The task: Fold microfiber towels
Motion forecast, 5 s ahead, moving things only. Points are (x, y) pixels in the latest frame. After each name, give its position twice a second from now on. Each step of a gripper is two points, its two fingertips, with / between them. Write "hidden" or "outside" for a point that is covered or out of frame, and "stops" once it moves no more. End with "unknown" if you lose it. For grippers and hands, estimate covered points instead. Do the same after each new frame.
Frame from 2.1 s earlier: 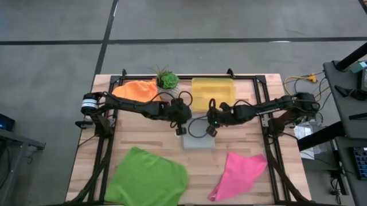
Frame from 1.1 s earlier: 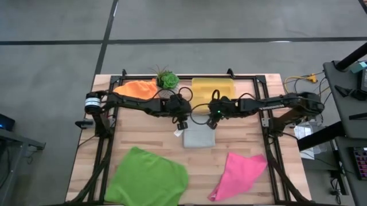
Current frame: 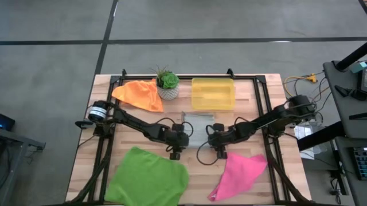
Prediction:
gray microfiber towel: (198, 131) (198, 135) (198, 138) (198, 139) (198, 136) (198, 130) (197, 131) (196, 135) (194, 144) stops
robot's left gripper: (186, 142)/(185, 147) (180, 156)/(180, 157) (184, 145)/(184, 145) (185, 135)/(185, 135) (187, 128)/(187, 128) (186, 117)/(187, 121) (186, 124)/(187, 126) (185, 142)/(185, 142) (188, 143)/(188, 143) (189, 153)/(188, 159) (189, 149)/(189, 157)
robot's right gripper: (211, 147)/(211, 143) (210, 155)/(210, 155) (213, 146)/(213, 146) (212, 139)/(212, 139) (212, 134)/(212, 134) (209, 127)/(212, 123) (207, 135)/(209, 132) (210, 128)/(210, 128) (208, 139)/(208, 139) (208, 159)/(207, 154) (204, 153)/(203, 146)

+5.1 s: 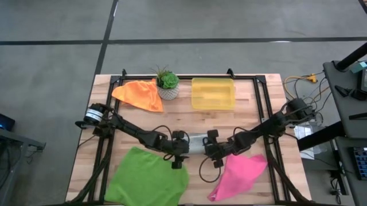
gray microfiber towel: (194, 144) (194, 144) (193, 143) (191, 138) (193, 124) (196, 104) (199, 89) (199, 89) (199, 91) stops
robot's left gripper: (189, 149)/(189, 156) (189, 148)/(189, 155) (188, 147)/(189, 155) (183, 142)/(183, 149) (181, 139)/(181, 147) (178, 141)/(179, 149) (179, 132)/(181, 140) (180, 128)/(182, 135) stops
robot's right gripper: (205, 153)/(203, 146) (198, 153)/(196, 146) (197, 148)/(197, 147) (201, 145)/(201, 144) (197, 121)/(197, 121) (198, 103)/(198, 103) (205, 85)/(205, 85) (192, 86)/(192, 86) (200, 91)/(200, 91) (204, 94)/(205, 94) (208, 94)/(208, 94)

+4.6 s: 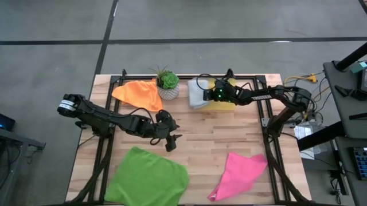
gray microfiber towel: (198, 94) (202, 92) (205, 92) stops
orange microfiber towel: (140, 95) (140, 95) (140, 95) (140, 95) (140, 95) (140, 95) (140, 95) (140, 95) (140, 95) (140, 95) (142, 105)
robot's left gripper: (179, 126)/(182, 134) (179, 126)/(182, 134) (179, 126)/(182, 134) (180, 126)/(182, 134) (180, 126)/(183, 134) (180, 126)/(183, 133) (179, 123)/(181, 131) (159, 113)/(162, 120) (155, 106)/(157, 112) (157, 113)/(157, 114) (161, 109)/(161, 109)
robot's right gripper: (206, 94)/(206, 94) (209, 94)/(209, 94) (211, 95)/(212, 95) (211, 92)/(215, 92) (205, 101)/(205, 101) (202, 98)/(202, 98) (201, 99)/(201, 99) (213, 89)/(213, 89) (214, 101)/(214, 101) (213, 99)/(213, 99) (210, 99)/(210, 99)

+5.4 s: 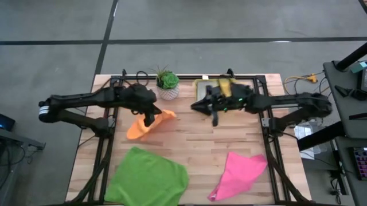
orange microfiber towel: (149, 122) (157, 126) (159, 126) (160, 127) (160, 128) (161, 129) (163, 129) (166, 128) (179, 123) (188, 98) (191, 90)
robot's left gripper: (161, 112)/(161, 112) (163, 106)/(163, 106) (165, 106)/(165, 106) (161, 113)/(161, 113) (161, 113)/(161, 113) (161, 114)/(161, 114) (163, 112)/(163, 112) (163, 111)/(163, 111) (165, 105)/(165, 105) (164, 77)/(164, 77) (163, 73)/(163, 73)
robot's right gripper: (190, 108)/(190, 107) (163, 116)/(165, 108) (168, 108)/(172, 102) (168, 111)/(171, 106) (168, 114)/(171, 108) (169, 112)/(172, 106) (177, 120)/(179, 115) (185, 124)/(185, 123) (202, 117)/(202, 117) (218, 89)/(218, 89) (218, 79)/(218, 79)

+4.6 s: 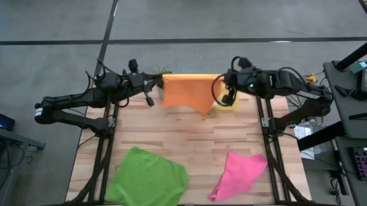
orange microfiber towel: (190, 92) (192, 93) (196, 123) (202, 152) (201, 152) (201, 152) (202, 151) (202, 148) (203, 145) stops
robot's left gripper: (163, 74)/(163, 74) (166, 83)/(166, 83) (167, 130)/(167, 130) (166, 158)/(166, 158) (174, 151)/(174, 151) (191, 149)/(191, 154) (201, 147)/(203, 153) (200, 142)/(203, 148) (195, 137)/(199, 143) (194, 137)/(196, 144) (195, 146)/(194, 153)
robot's right gripper: (220, 78)/(220, 78) (216, 93)/(216, 93) (215, 146)/(215, 146) (218, 172)/(218, 172) (210, 156)/(210, 156) (206, 146)/(206, 146) (209, 144)/(209, 144) (209, 146)/(209, 146) (214, 148)/(214, 148) (216, 136)/(216, 136) (213, 136)/(213, 136)

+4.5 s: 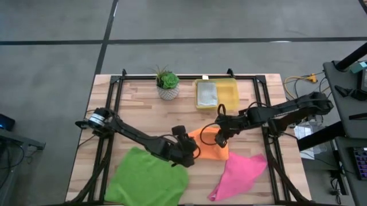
orange microfiber towel: (204, 144) (205, 144) (205, 144) (205, 144) (202, 133) (195, 110) (186, 100) (185, 134) (187, 137) (187, 134) (188, 131)
robot's left gripper: (194, 137)/(196, 144) (195, 146)/(194, 153) (196, 149)/(193, 153) (201, 145)/(199, 148) (187, 126)/(187, 126) (166, 76)/(166, 76) (164, 99)/(164, 99) (155, 153)/(155, 153) (161, 154)/(161, 154) (159, 142)/(159, 142) (161, 131)/(161, 131)
robot's right gripper: (216, 136)/(216, 136) (213, 136)/(213, 136) (213, 136)/(213, 136) (212, 136)/(212, 136) (210, 135)/(210, 135) (219, 79)/(219, 79) (212, 111)/(212, 111) (214, 167)/(214, 167) (213, 154)/(213, 154) (214, 132)/(214, 132) (213, 122)/(213, 122)

